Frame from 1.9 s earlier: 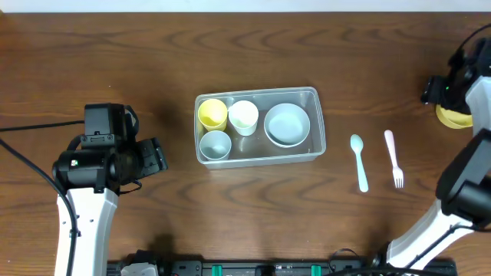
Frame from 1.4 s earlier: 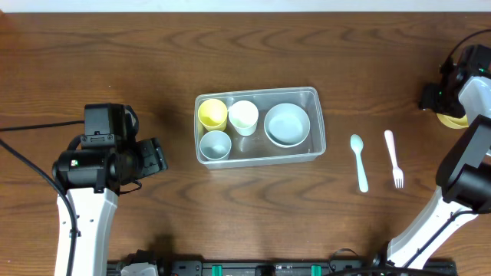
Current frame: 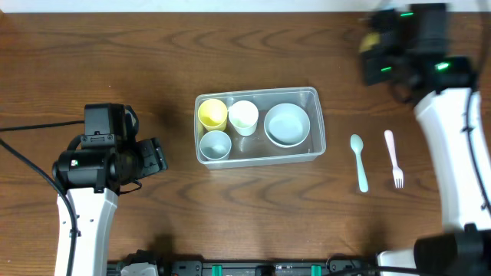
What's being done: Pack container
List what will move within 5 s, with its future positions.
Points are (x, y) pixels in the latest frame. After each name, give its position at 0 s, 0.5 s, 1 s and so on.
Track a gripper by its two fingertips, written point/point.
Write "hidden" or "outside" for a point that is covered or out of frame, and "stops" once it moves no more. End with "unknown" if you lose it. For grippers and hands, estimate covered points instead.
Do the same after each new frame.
yellow bowl: (385, 48) hidden (288, 120) stops
robot's right gripper: (365, 56)/(365, 56) (275, 110)/(275, 110) (273, 128)/(273, 128) (270, 133)/(279, 123) (299, 105)/(315, 98) (409, 119)/(433, 127) (365, 181)/(400, 202) (387, 150)/(422, 168) (385, 166)/(422, 175) (386, 175)/(423, 182) (385, 173)/(421, 179)

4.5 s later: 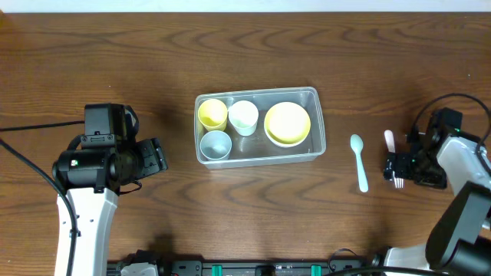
pink plastic fork: (394, 159) (394, 159) (394, 159) (394, 159) (394, 159) (394, 159) (395, 159) (398, 159) (400, 158) (402, 155) (352, 102)
robot's right gripper: (386, 175)/(423, 182) (385, 173)/(421, 179) (384, 171)/(419, 176) (383, 170)/(417, 175) (388, 170)/(412, 173) (389, 175)/(411, 178) (393, 176)/(407, 178) (395, 176)/(405, 178) (396, 176)/(404, 177) (398, 172)/(405, 173) (381, 100)/(389, 98)

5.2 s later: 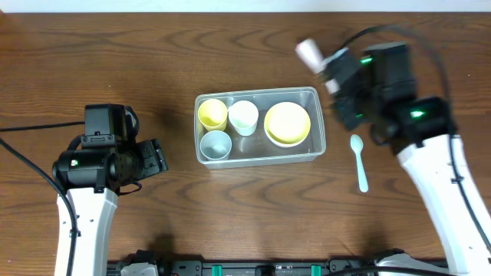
pink plastic fork: (327, 77) (279, 133) (274, 143) (269, 156) stops
robot's right gripper: (335, 96)/(342, 90) (295, 140)/(296, 132) (293, 145)/(295, 135) (292, 152)/(298, 131) (279, 152)/(301, 124) (359, 91)/(405, 82) (370, 129)/(408, 121) (349, 147)/(380, 134) (349, 152)/(380, 140) (345, 148)/(376, 138) (343, 151)/(374, 141)

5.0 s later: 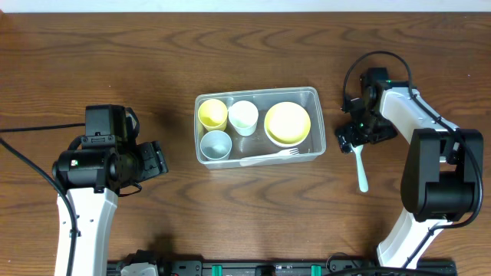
mint plastic spoon: (359, 162) (359, 162) (359, 162) (362, 162) (363, 161) (346, 133) (308, 114) (273, 145) (273, 147) (270, 147) (268, 147)
robot's right gripper: (343, 151)/(374, 141) (347, 151)/(370, 144) (351, 150)/(366, 145) (354, 149)/(364, 146) (354, 148)/(363, 145) (354, 124)/(363, 121) (285, 114)/(291, 103) (257, 147)/(258, 136) (257, 153)/(259, 134) (257, 154)/(260, 134) (257, 122)/(279, 100)

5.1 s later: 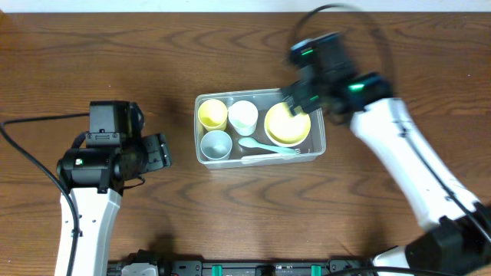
robot's left gripper: (134, 158)/(165, 150) (144, 118)/(185, 118) (141, 118)/(183, 121) (130, 172)/(175, 176) (127, 180)/(172, 183) (127, 180)/(172, 183) (127, 181)/(172, 183) (127, 181)/(172, 183) (127, 181)/(172, 183) (127, 181)/(172, 183) (130, 192)/(173, 193)
robot's right gripper: (282, 98)/(317, 81) (365, 79)/(406, 83) (375, 95)/(417, 102) (380, 160)/(424, 169) (377, 168)/(418, 181) (377, 170)/(417, 183) (362, 158)/(404, 156) (347, 159)/(389, 149) stops

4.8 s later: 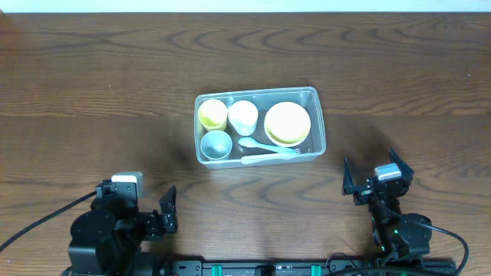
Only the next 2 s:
robot's left gripper: (128, 186)/(173, 189) (134, 173)/(175, 174) (126, 157)/(167, 155) stops

